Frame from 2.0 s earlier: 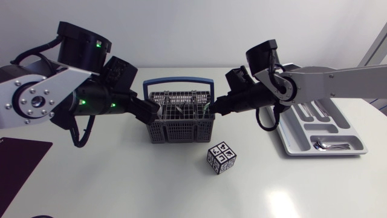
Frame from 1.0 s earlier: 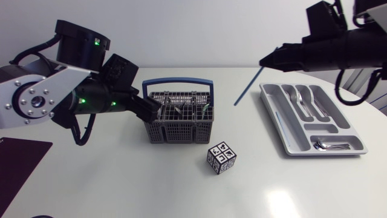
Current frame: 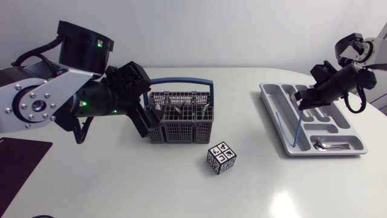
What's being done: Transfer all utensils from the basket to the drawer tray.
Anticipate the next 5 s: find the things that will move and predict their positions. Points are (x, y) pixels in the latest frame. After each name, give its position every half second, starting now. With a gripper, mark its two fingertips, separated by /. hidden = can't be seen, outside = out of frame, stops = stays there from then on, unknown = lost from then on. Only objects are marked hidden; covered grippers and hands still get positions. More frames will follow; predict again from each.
blue straw: (298, 127) (292, 128) (288, 130) stops
silver metal spoon: (181, 119) (181, 119) (181, 119) (181, 119) (181, 119) (181, 119) (182, 115) (180, 104) (179, 94) (197, 103) (221, 113)
robot's left gripper: (151, 88)/(166, 113) (153, 87)/(166, 115) (169, 93)/(172, 122) (175, 98)/(172, 120) (181, 102)/(179, 112) (182, 101)/(180, 109) (182, 99)/(180, 108) (182, 87)/(180, 97) (177, 74)/(177, 74) (190, 82)/(190, 82) (208, 94)/(208, 94)
robot's right gripper: (299, 110)/(299, 110) (287, 107)/(299, 106) (264, 110)/(284, 104) (243, 118)/(262, 108) (241, 121)/(259, 111) (241, 125)/(259, 115) (242, 127)/(260, 116) (243, 128)/(262, 116) (242, 119)/(263, 105) (224, 121)/(246, 103) (210, 115)/(230, 99)

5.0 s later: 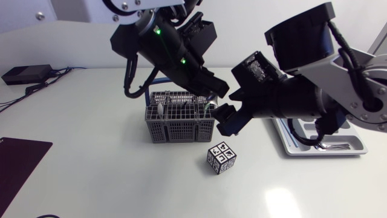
silver metal spoon: (221, 113) (222, 116) (223, 116) (227, 120) (268, 123) (306, 132) (317, 137) (328, 143) (332, 146) stops
robot's left gripper: (208, 94)/(208, 94) (207, 98)/(207, 98) (207, 97)/(207, 97) (203, 72)/(203, 72) (182, 56)/(182, 56) (163, 67)/(185, 76) (156, 79)/(178, 89) (155, 85)/(177, 97) (184, 89)/(205, 106) (197, 96)/(215, 114) (202, 99)/(215, 114)
robot's right gripper: (210, 115)/(230, 99) (212, 112)/(222, 104) (214, 112)/(215, 111) (216, 122)/(216, 122) (262, 118)/(262, 118) (307, 135)/(307, 135) (326, 141)/(326, 141) (326, 149)/(326, 144) (319, 155)/(321, 136) (304, 137)/(311, 116) (290, 147)/(297, 124)

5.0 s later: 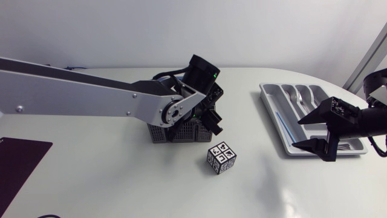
green plastic spoon: hidden hidden hidden hidden hidden (213, 97) (218, 98) (225, 100) (232, 102) (236, 105) (265, 129)
robot's left gripper: (202, 99)/(215, 114) (208, 101)/(211, 105) (209, 98)/(210, 99) (214, 91)/(214, 92) (211, 83)/(211, 83) (204, 76)/(204, 76) (221, 74)/(221, 74) (223, 80)/(223, 80) (220, 82)/(221, 82) (205, 75)/(221, 84) (179, 35)/(203, 40)
robot's right gripper: (290, 147)/(297, 124) (288, 151)/(294, 128) (286, 154)/(292, 130) (282, 158)/(288, 133) (277, 148)/(287, 121) (253, 126)/(271, 104) (225, 112)/(243, 95) (220, 106)/(230, 98) (222, 104)/(223, 103) (225, 106)/(225, 106) (255, 129)/(255, 129)

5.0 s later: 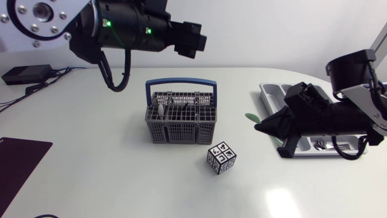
green plastic spoon: (265, 129) (313, 136) (334, 142) (334, 148) stops
robot's left gripper: (179, 35)/(203, 40) (168, 31)/(192, 37) (169, 59)/(189, 69) (171, 72)/(189, 84) (179, 87)/(195, 102) (184, 94)/(196, 108) (179, 95)/(190, 106) (180, 95)/(188, 102) (183, 98)/(185, 100) (179, 99)/(185, 105) (180, 100)/(185, 105)
robot's right gripper: (255, 129)/(255, 129) (302, 137)/(302, 137) (330, 142)/(330, 142) (330, 150)/(330, 144) (327, 152)/(329, 135) (301, 141)/(307, 121) (275, 138)/(282, 116) (262, 140)/(269, 118) (261, 142)/(269, 119) (259, 143)/(267, 119) (255, 145)/(263, 121)

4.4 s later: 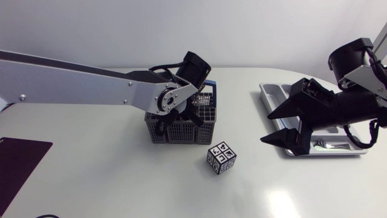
dark metal spoon: hidden hidden hidden hidden hidden (186, 104) (192, 109) (202, 116) (213, 123) (236, 129) (263, 134)
robot's left gripper: (179, 99)/(185, 105) (179, 99)/(185, 105) (185, 100)/(186, 101) (186, 97)/(187, 97) (184, 89)/(184, 89) (179, 82)/(180, 83) (193, 86)/(193, 87) (201, 99)/(201, 99) (202, 102)/(202, 102) (201, 103)/(204, 104) (181, 57)/(201, 57)
robot's right gripper: (260, 143)/(268, 119) (256, 144)/(264, 120) (255, 146)/(263, 121) (256, 146)/(265, 120) (252, 149)/(260, 121) (248, 136)/(262, 108) (215, 141)/(233, 114) (199, 129)/(216, 105) (203, 119)/(206, 114) (204, 120)/(204, 120) (214, 137)/(215, 137)

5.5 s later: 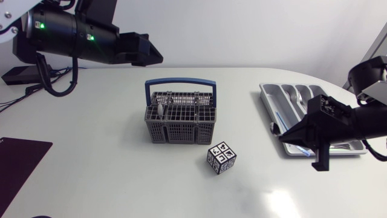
dark metal spoon: (290, 140) (322, 140) (342, 144) (337, 144) stops
robot's left gripper: (144, 58)/(163, 59) (134, 77)/(153, 80) (130, 88)/(149, 92) (128, 92)/(147, 97) (124, 99)/(142, 106) (126, 110)/(140, 121) (131, 112)/(143, 126) (132, 112)/(143, 125) (134, 111)/(145, 124) stops
robot's right gripper: (279, 141)/(279, 141) (323, 139)/(323, 138) (335, 147)/(335, 147) (333, 148)/(331, 138) (283, 132)/(283, 117) (213, 120)/(221, 107) (169, 114)/(181, 105) (155, 111)/(167, 105) (154, 112)/(164, 108) (156, 109)/(158, 108) (156, 109)/(156, 109)

